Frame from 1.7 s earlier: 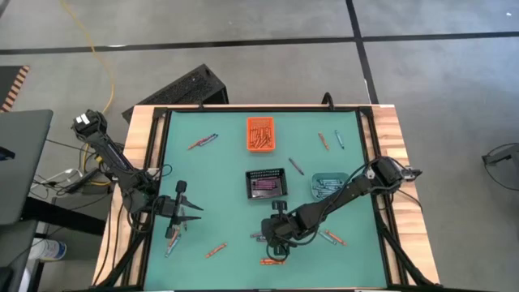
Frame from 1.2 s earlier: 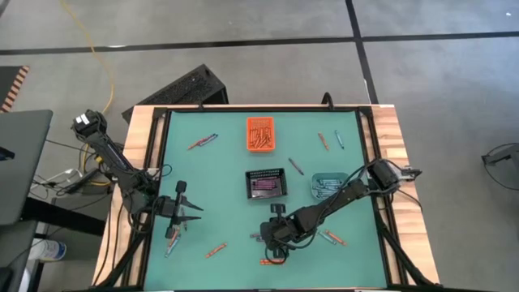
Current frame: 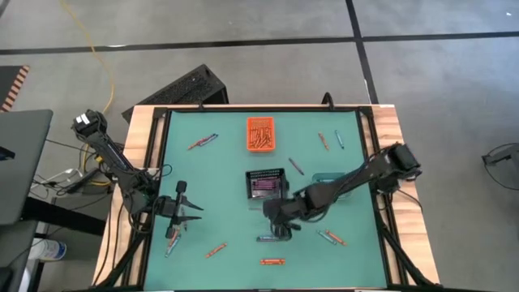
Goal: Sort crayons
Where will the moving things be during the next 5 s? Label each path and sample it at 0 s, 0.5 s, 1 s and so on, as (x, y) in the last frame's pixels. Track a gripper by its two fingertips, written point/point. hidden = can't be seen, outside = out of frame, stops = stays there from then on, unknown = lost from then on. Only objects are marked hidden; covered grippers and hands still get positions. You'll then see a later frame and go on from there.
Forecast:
purple crayon: (272, 222) (269, 208) (265, 194) (264, 191) stops
light blue crayon: (339, 139) (339, 139) (339, 139) (339, 139) (339, 139) (339, 139) (339, 139) (339, 139) (338, 140) (334, 137) (329, 131)
robot's right gripper: (268, 210)/(268, 210) (270, 185)/(270, 185) (272, 182)/(272, 180) (274, 182)/(275, 179) (292, 156)/(293, 153) (324, 127)/(326, 125) (335, 134)/(338, 132) (335, 136)/(342, 134) (335, 140)/(341, 137) (335, 143)/(336, 142) (326, 132)/(326, 132)

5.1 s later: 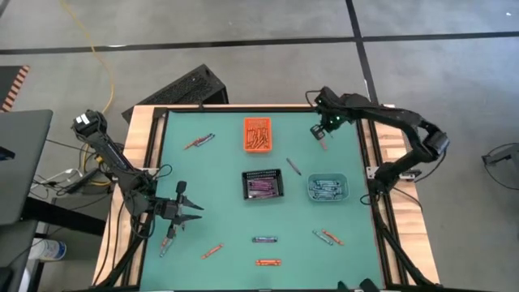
light blue crayon: (328, 130) hidden hidden hidden hidden (325, 187) stops
robot's left gripper: (203, 210)/(202, 217) (203, 210)/(202, 217) (203, 211)/(202, 217) (203, 211)/(202, 217) (203, 211)/(202, 217) (211, 240)/(210, 244) (216, 251)/(216, 256) (215, 247)/(216, 251) (210, 248)/(211, 252) (207, 247)/(207, 247) (231, 233)/(231, 233)
robot's right gripper: (323, 129)/(323, 129) (314, 164)/(314, 163) (324, 183)/(324, 182) (325, 185)/(326, 182) (321, 194)/(322, 190) (299, 202)/(301, 198) (293, 211)/(295, 207) stops

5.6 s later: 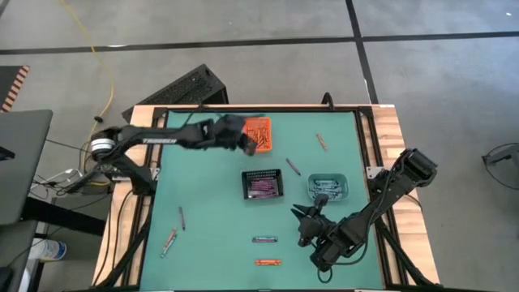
light blue crayon: hidden (206, 140) (206, 140) (206, 140) (206, 140) (206, 140) (203, 136) (201, 131) stops
robot's left gripper: (251, 139)/(251, 139) (256, 131)/(257, 131) (247, 126)/(251, 128) (199, 139)/(203, 143) (191, 142)/(195, 145) (201, 140)/(205, 144) (206, 140)/(210, 143) (208, 135)/(212, 138) (188, 131)/(192, 134) stops

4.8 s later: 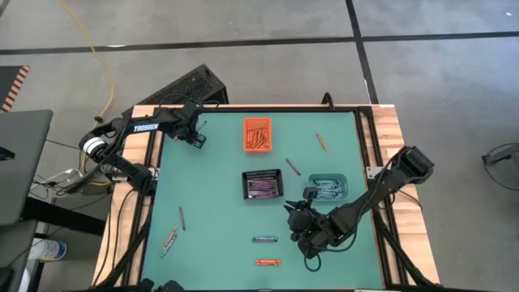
light blue crayon: (200, 127) (200, 128) (211, 135) (230, 146) (250, 160) stops
purple crayon: hidden hidden hidden (208, 148) (208, 152) (208, 152) (208, 152) (208, 154) (209, 155) (215, 156) (235, 158)
robot's left gripper: (187, 134)/(191, 137) (190, 136)/(190, 136) (190, 140)/(190, 140) (195, 161)/(195, 161) (194, 163)/(194, 164) (195, 161)/(197, 165) (200, 157)/(202, 162) (204, 151)/(206, 155) (203, 157)/(203, 158) (210, 156)/(210, 157) (235, 161)/(236, 162)

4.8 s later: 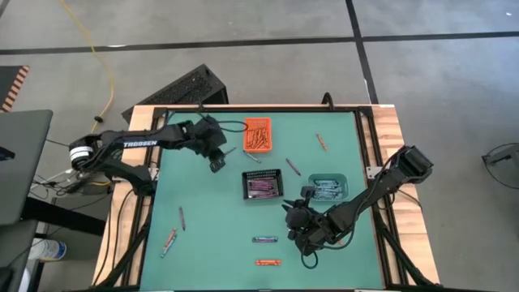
purple crayon: (228, 152) (245, 167) (257, 178) (262, 183) stops
robot's left gripper: (224, 156)/(224, 156) (246, 168)/(246, 169) (254, 183)/(254, 184) (258, 187)/(258, 187) (258, 182)/(258, 187) (223, 154)/(225, 160) (193, 137)/(196, 141) (185, 132)/(190, 135) (185, 136)/(189, 140) (184, 130)/(188, 133) (183, 126)/(187, 129)

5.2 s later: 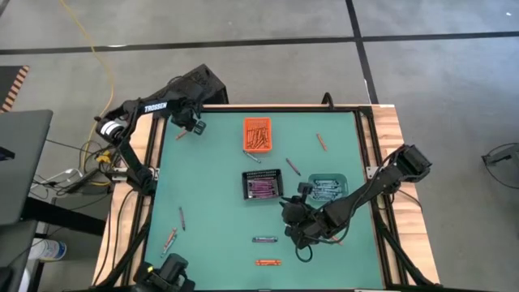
orange crayon: (183, 133) (188, 134) (188, 135) (190, 136) (220, 138) (250, 137) (255, 136) stops
robot's left gripper: (183, 125)/(188, 128) (188, 127)/(190, 128) (193, 132)/(195, 133) (193, 134)/(193, 134) (225, 133)/(225, 134) (250, 123)/(251, 123) (247, 120)/(250, 121) (247, 128)/(249, 129) (236, 155)/(238, 159) (240, 206)/(239, 212) (237, 213)/(236, 218)
robot's right gripper: (281, 201)/(282, 197) (281, 202)/(282, 198) (281, 202)/(282, 198) (281, 202)/(282, 198) (281, 202)/(282, 198) (280, 202)/(281, 198) (280, 202)/(282, 198) (280, 202)/(282, 198) (283, 214)/(284, 210) (313, 244)/(314, 240) (319, 247)/(320, 244)

